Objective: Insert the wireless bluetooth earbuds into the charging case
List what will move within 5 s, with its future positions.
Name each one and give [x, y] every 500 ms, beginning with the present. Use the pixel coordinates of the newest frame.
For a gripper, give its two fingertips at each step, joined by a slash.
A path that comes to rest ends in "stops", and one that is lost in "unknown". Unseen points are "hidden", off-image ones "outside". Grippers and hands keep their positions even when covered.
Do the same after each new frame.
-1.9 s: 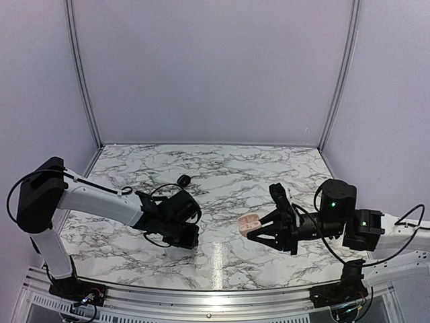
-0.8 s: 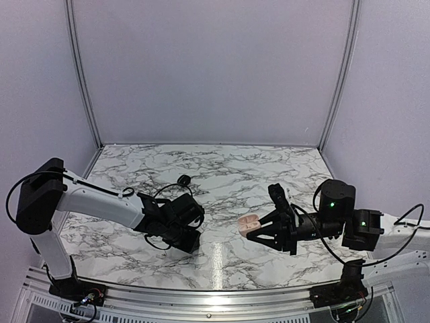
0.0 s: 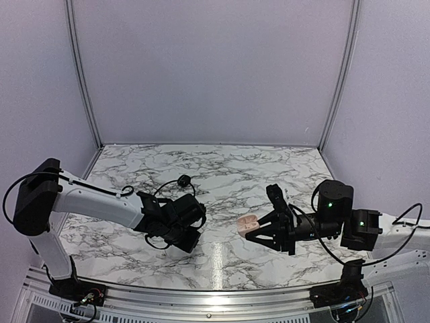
pink charging case: [248, 225] [246, 218] [240, 214] [232, 211] [231, 210] [229, 213] [228, 212] [227, 211] [226, 208] [227, 203] [228, 197]
white earbud: hidden [189, 182] [196, 186] [208, 196] [219, 206] [222, 209] [224, 208] [224, 206] [224, 204] [225, 200] [225, 196]
robot's left gripper: [190, 241]/[193, 243] [187, 187]/[191, 189] [192, 181]/[195, 185] [207, 193]/[210, 197] [217, 204]/[220, 208] [221, 206]/[224, 210] [221, 204]/[224, 209] [223, 202]/[225, 207] [223, 201]/[226, 206] [223, 201]/[227, 208] [211, 195]/[223, 213]
robot's right gripper: [246, 236]/[247, 230] [243, 230]/[244, 223] [234, 224]/[236, 216] [229, 217]/[231, 210] [226, 220]/[228, 212] [224, 222]/[225, 213] [221, 224]/[222, 216] [221, 220]/[222, 213] [221, 217]/[222, 210] [221, 214]/[222, 208] [222, 211]/[224, 205]

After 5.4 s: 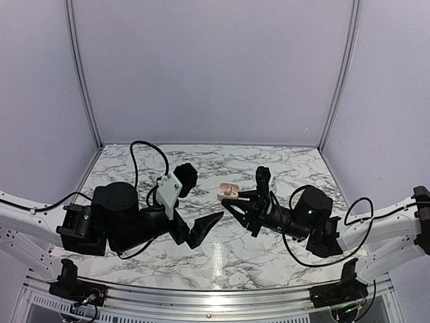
pink charging case: [228, 192] [228, 191] [228, 189] [230, 187] [233, 185] [233, 186] [245, 207] [246, 217] [248, 220] stops
white earbud: [226, 192] hidden hidden hidden [228, 183] [228, 185] [240, 207] [241, 218] [242, 221] stops
robot's left gripper: [195, 183]/[222, 214] [199, 168]/[230, 189] [199, 171]/[229, 187] [199, 173]/[228, 189] [190, 173]/[219, 188] [185, 178]/[212, 194] [172, 189]/[196, 199] [153, 233]/[171, 241] [157, 249]/[168, 257] [157, 256]/[165, 263] [161, 253]/[167, 260]
robot's right gripper: [223, 201]/[226, 196] [223, 199]/[227, 194] [223, 197]/[227, 192] [224, 197]/[228, 192] [228, 194]/[231, 189] [228, 195]/[231, 190] [242, 218]/[244, 211] [242, 230]/[243, 222] [245, 230]/[246, 223] stops

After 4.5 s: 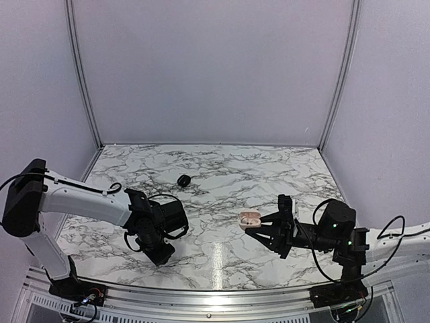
pink charging case: [250, 220] [251, 220] [251, 220] [250, 215] [246, 204] [239, 187] [231, 171] [228, 172] stops
white earbud: [245, 221] [245, 221] [246, 221] [245, 214] [242, 203] [234, 186] [227, 169] hidden hidden hidden hidden
white earbud: hidden hidden hidden hidden hidden [211, 171] [222, 169] stops
robot's left gripper: [158, 256]/[165, 263] [161, 253]/[167, 260] [162, 254]/[166, 258] [172, 235]/[175, 238] [185, 181]/[188, 183] [213, 174]/[215, 176] [220, 172]/[222, 173] [217, 169]/[220, 170] stops
robot's right gripper: [246, 230]/[248, 223] [247, 229]/[249, 222] [247, 229]/[249, 222] [249, 226]/[251, 219] [242, 211]/[245, 204] [230, 192]/[236, 187] [223, 178]/[229, 173] [218, 180]/[224, 176] stops

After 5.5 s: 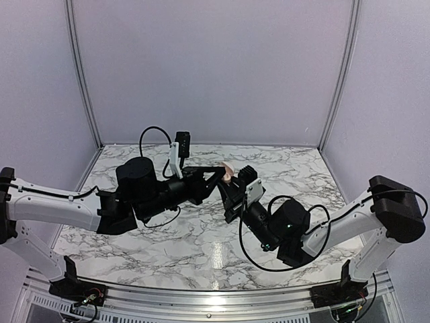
pink charging case: [226, 172] [226, 172] [227, 173] [228, 185] [221, 219] [218, 227] [217, 230] [216, 229] [217, 227] [218, 224] [219, 223]
white earbud: hidden hidden hidden [222, 184] [216, 220] [214, 229] hidden hidden hidden hidden hidden
white earbud: [223, 168] [225, 172] [228, 178] [230, 189] [225, 221] [223, 229] [222, 231] [222, 231] [222, 229] hidden hidden
robot's left gripper: [220, 170]/[224, 170] [216, 168]/[223, 169] [212, 169]/[227, 175] [182, 162]/[201, 180] [199, 199]/[209, 234] [205, 204]/[215, 239] [206, 202]/[218, 236] [205, 201]/[219, 233] [204, 199]/[221, 230] [205, 197]/[224, 226] [209, 197]/[229, 222]
robot's right gripper: [217, 179]/[223, 175] [218, 178]/[225, 175] [218, 180]/[224, 176] [221, 194]/[226, 188] [218, 229]/[219, 221] [217, 239]/[217, 231] [216, 240]/[216, 232] [215, 240]/[215, 232] [215, 237]/[215, 230] [216, 233]/[217, 226] [216, 234]/[217, 226]

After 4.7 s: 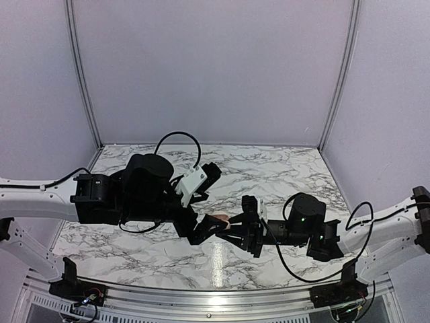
pink charging case: [218, 223] [219, 223] [220, 223] [220, 229] [218, 245] [215, 255] [214, 257] stops
white earbud: hidden hidden [216, 225] [215, 231] [213, 247] hidden hidden hidden hidden hidden hidden
white earbud: hidden [224, 224] [225, 224] [225, 230] [223, 244] [220, 254] [219, 256] [218, 256] [218, 256] hidden hidden
robot's left gripper: [206, 197]/[225, 224] [211, 196]/[231, 221] [214, 192]/[232, 218] [194, 183]/[203, 220] [204, 241]/[198, 265] [211, 253]/[206, 264] [214, 262]/[210, 270] [215, 264]/[211, 270] [216, 262]/[213, 267] stops
robot's right gripper: [216, 233]/[217, 226] [217, 233]/[218, 226] [217, 231]/[218, 224] [218, 236]/[218, 229] [219, 257]/[218, 251] [217, 265]/[215, 259] [215, 267]/[213, 262] [214, 267]/[212, 262] [212, 270]/[209, 264] stops

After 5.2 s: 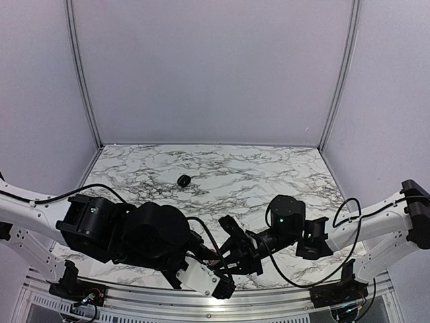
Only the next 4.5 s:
pink charging case: [212, 259] [222, 245] [225, 236] [223, 235] [222, 234] [224, 232] [223, 232] [223, 232] [223, 232] [226, 237]
white earbud: hidden [218, 247] [220, 238] [218, 237] hidden hidden hidden [218, 233] [219, 234] [220, 239]
white earbud: hidden [226, 244] [230, 235] [228, 234] hidden hidden [228, 231] [227, 231] [227, 231] [230, 236]
robot's left gripper: [220, 258]/[215, 269] [196, 196]/[200, 238] [198, 190]/[212, 230] [212, 191]/[231, 222] [213, 198]/[232, 228] [212, 201]/[230, 230] [216, 201]/[228, 237] [213, 208]/[221, 243] [220, 222]/[225, 252] [223, 226]/[225, 260]
robot's right gripper: [211, 271]/[208, 265] [222, 255]/[220, 248] [224, 245]/[223, 238] [221, 244]/[221, 237] [221, 245]/[221, 238] stops

